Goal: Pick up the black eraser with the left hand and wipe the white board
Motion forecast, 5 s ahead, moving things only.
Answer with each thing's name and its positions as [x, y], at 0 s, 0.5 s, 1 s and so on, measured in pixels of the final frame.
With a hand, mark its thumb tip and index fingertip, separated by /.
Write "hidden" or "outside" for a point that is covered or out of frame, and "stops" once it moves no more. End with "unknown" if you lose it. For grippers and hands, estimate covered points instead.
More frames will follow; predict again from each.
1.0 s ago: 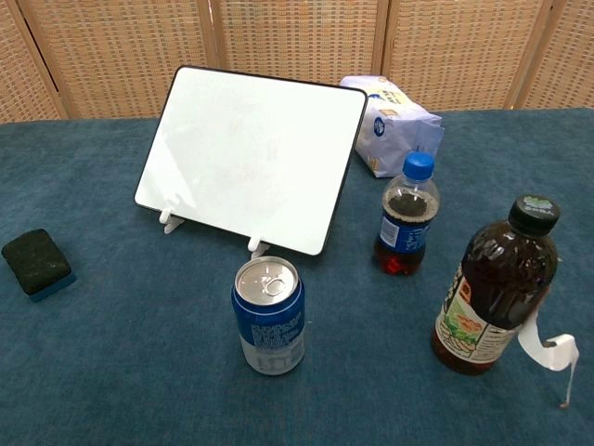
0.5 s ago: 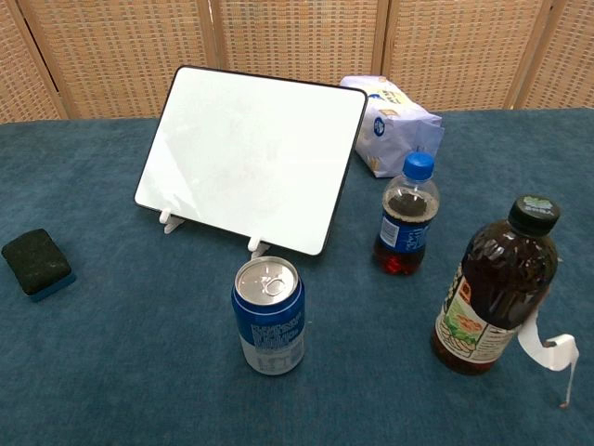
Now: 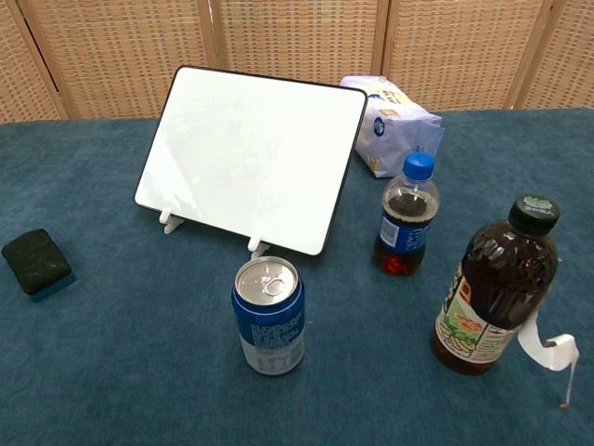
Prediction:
black eraser with blue base: [38, 265] [38, 265] [38, 265] [38, 265] [38, 265] [38, 265] [38, 265] [39, 264] [42, 262] [43, 251] [61, 196]
left robot hand: outside outside outside [0, 253]/[11, 206] [0, 254]/[58, 209] [9, 260]/[74, 217] [11, 272]/[79, 229] [19, 280]/[81, 239] [24, 281]/[73, 252] [30, 269]/[72, 244] [52, 215]/[85, 186]

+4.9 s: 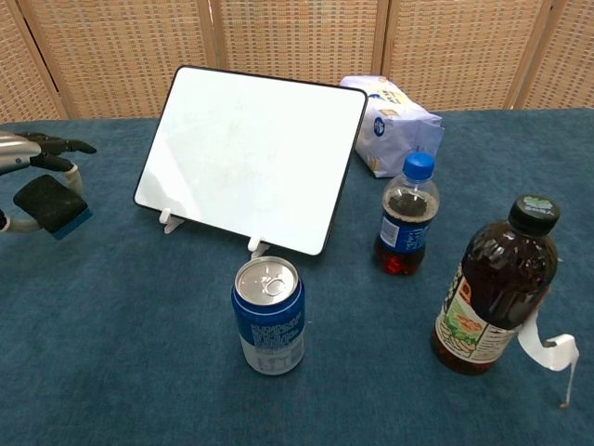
black eraser with blue base: [52, 206] [97, 156] [152, 109] [169, 101] [183, 98] [190, 105] [193, 113] [195, 117] stops
left robot hand: [42, 224]/[77, 196] [94, 177]/[116, 144] [153, 131]/[167, 92] [170, 122]/[182, 84] [186, 119]/[196, 82] [192, 125]/[203, 89] [194, 134]/[206, 97] [196, 137]/[209, 101] [195, 138]/[208, 102] [195, 142]/[210, 96] [194, 146]/[214, 87]

